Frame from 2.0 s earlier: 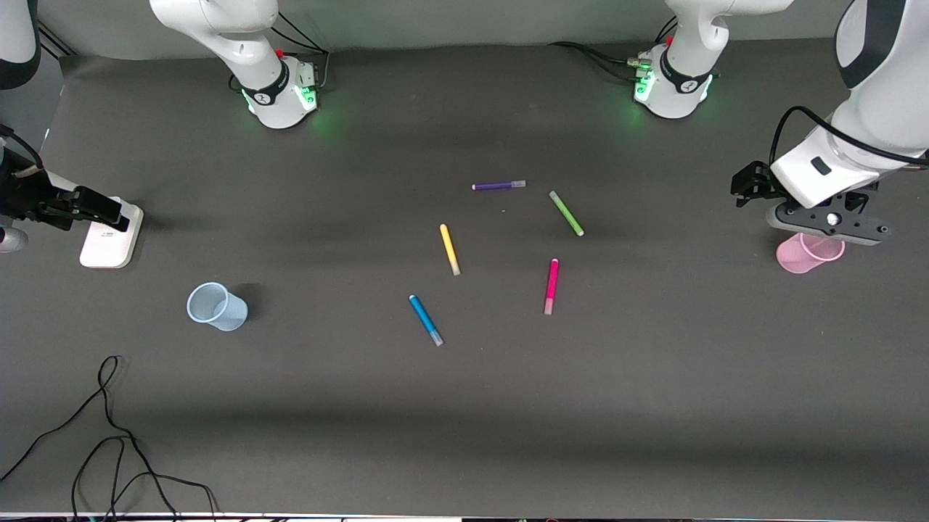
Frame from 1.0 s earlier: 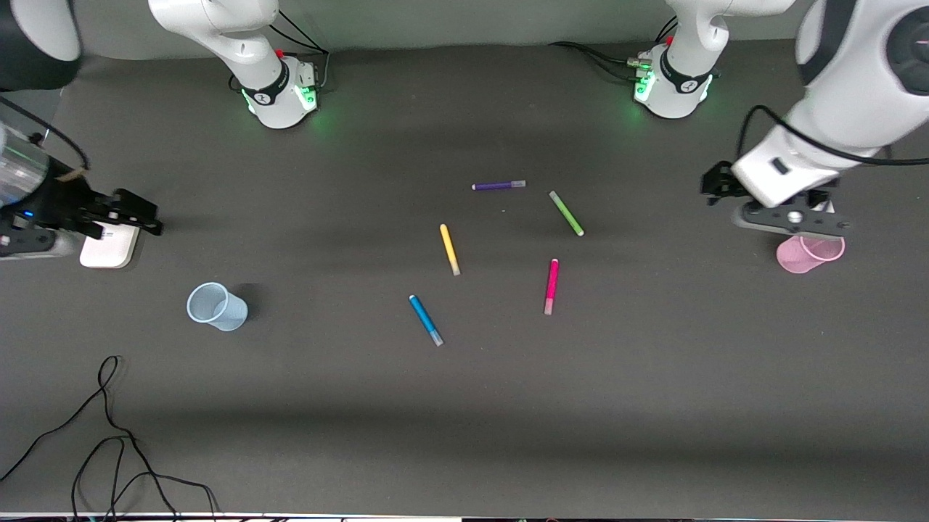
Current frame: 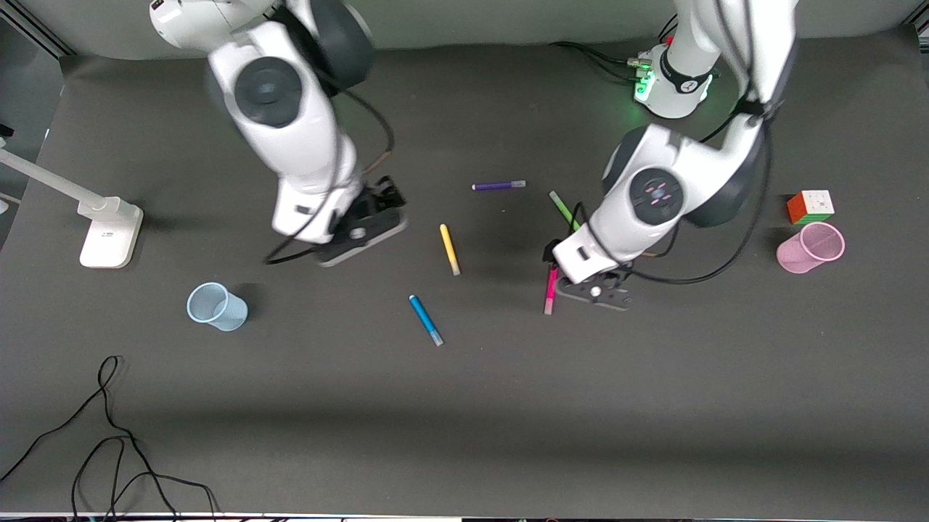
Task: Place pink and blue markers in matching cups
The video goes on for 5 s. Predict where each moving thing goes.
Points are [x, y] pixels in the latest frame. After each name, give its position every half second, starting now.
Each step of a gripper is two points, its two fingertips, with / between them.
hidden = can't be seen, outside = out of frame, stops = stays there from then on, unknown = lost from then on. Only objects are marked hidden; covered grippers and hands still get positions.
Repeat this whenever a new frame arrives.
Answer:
pink marker: [552, 286] [552, 286] hidden hidden hidden hidden hidden [769, 218] [786, 219] [815, 223] [845, 226]
blue marker: [425, 319] [425, 319] [425, 319] [425, 319] [425, 319] [425, 319] [426, 319] [426, 319] [410, 316] [382, 310] [353, 305]
robot's left gripper: [556, 265]/[599, 276] [540, 276]/[579, 286] [535, 284]/[568, 294] [540, 287]/[563, 294] [550, 290]/[557, 292] [588, 265]/[596, 267] [654, 209]/[664, 210] [730, 206]/[739, 210] [816, 212]/[822, 219] [830, 223]/[834, 231] [827, 224]/[830, 232]
robot's right gripper: [340, 243]/[387, 219] [362, 254]/[407, 231] [375, 276]/[415, 255] [379, 297]/[417, 278] [391, 308]/[426, 291] [399, 309]/[432, 291] [403, 308]/[429, 294] [414, 306]/[422, 302] [415, 306]/[421, 303] [402, 299]/[409, 295] [345, 278]/[353, 274]

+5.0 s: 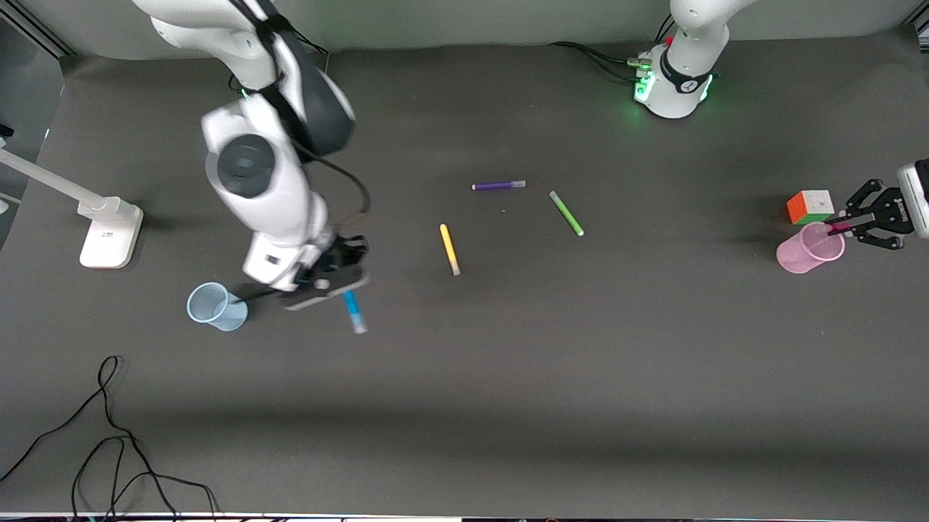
pink marker: [846, 226] [821, 236] [819, 238] [811, 248] stops
blue marker: [351, 304] [233, 286] [159, 274] [164, 270] [183, 274] [202, 277] [206, 285] [210, 293] stops
robot's left gripper: [827, 224]/[830, 232] [803, 234]/[805, 241] [804, 235]/[807, 243] [811, 222]/[822, 259] [840, 218]/[856, 261] [839, 186]/[871, 230] [766, 196]/[808, 232] [720, 201]/[775, 219] [707, 191]/[768, 202] stops
robot's right gripper: [339, 277]/[348, 274] [215, 256]/[225, 254] [146, 245]/[155, 243] [151, 249]/[159, 248] [173, 251]/[181, 250] [189, 258]/[196, 257] [190, 264]/[197, 263] [177, 272]/[203, 268] [131, 283]/[174, 277] [88, 258]/[136, 258] [89, 248]/[137, 247]

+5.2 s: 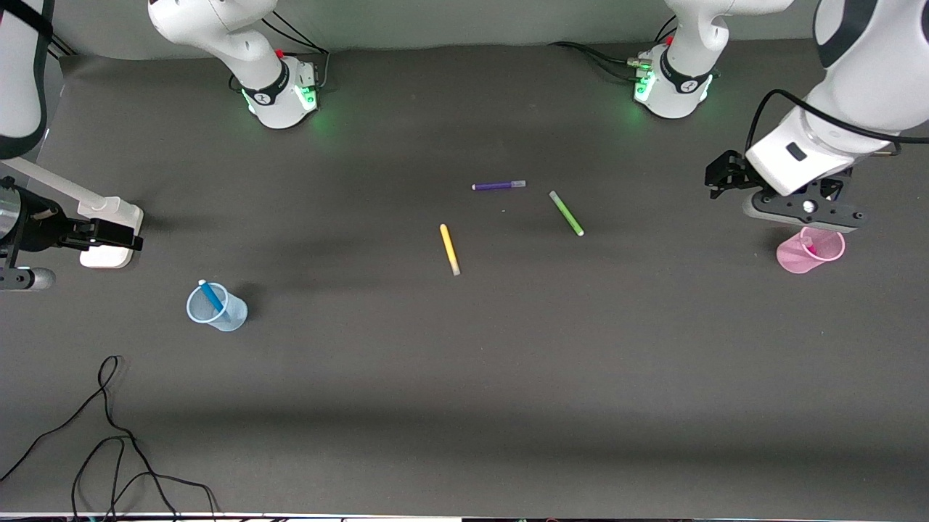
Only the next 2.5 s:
robot's right gripper: [91, 245]/[139, 245] [71, 233]/[121, 232] [63, 231]/[115, 230] [55, 228]/[107, 228] [59, 228]/[111, 227] [51, 227]/[105, 226]

